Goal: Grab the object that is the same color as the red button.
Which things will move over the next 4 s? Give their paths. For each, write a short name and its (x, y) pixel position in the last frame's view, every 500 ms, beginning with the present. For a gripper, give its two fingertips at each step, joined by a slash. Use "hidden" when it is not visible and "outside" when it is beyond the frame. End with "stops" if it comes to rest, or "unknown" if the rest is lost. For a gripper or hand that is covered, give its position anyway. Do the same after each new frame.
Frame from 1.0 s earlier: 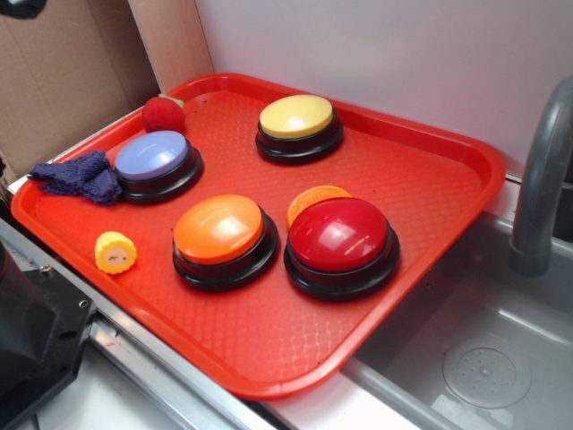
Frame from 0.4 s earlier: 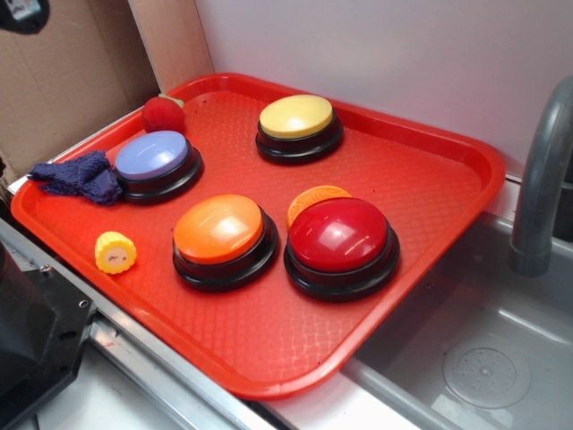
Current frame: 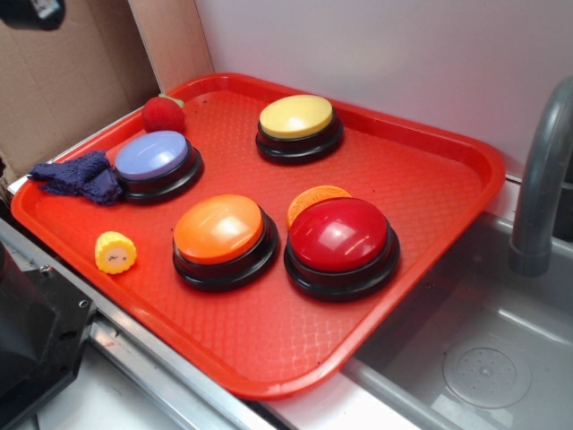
red plush strawberry: (164, 116) (164, 116) (164, 116) (164, 116) (164, 116) (163, 116) (162, 115) (149, 99) (132, 66)
robot's right gripper: outside/(42, 26) (10, 33)/(88, 27) (65, 72)/(132, 56) (104, 109)/(163, 94) (129, 117)/(185, 103) (141, 125)/(194, 109) (149, 130)/(188, 117) (143, 126)/(176, 115) (124, 78)/(162, 70)

